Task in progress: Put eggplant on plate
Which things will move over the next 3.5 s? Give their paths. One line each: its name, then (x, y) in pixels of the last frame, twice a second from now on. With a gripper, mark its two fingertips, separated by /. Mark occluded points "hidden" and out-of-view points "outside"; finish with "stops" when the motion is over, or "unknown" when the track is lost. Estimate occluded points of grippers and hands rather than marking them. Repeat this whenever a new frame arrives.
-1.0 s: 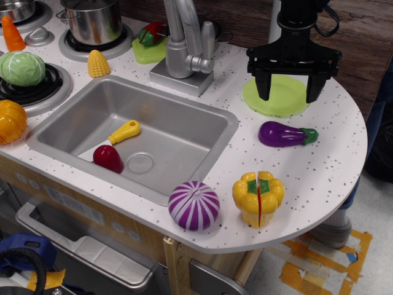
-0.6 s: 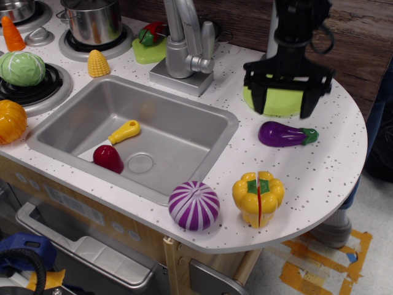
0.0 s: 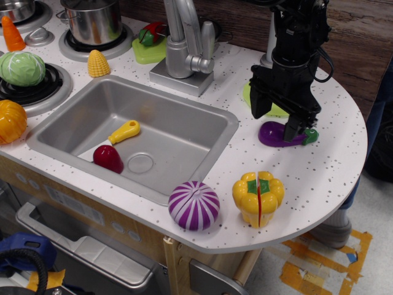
purple toy eggplant: (286, 135) (286, 135) (286, 135) (284, 135) (283, 133) (276, 123) (287, 81) (271, 75)
black robot gripper: (257, 118)/(287, 141) (266, 112)/(283, 141) (279, 113)/(295, 144) (274, 125)/(290, 152) (280, 128)/(292, 148) (276, 118)/(286, 137) (289, 78)/(298, 98) (271, 72)/(279, 92)

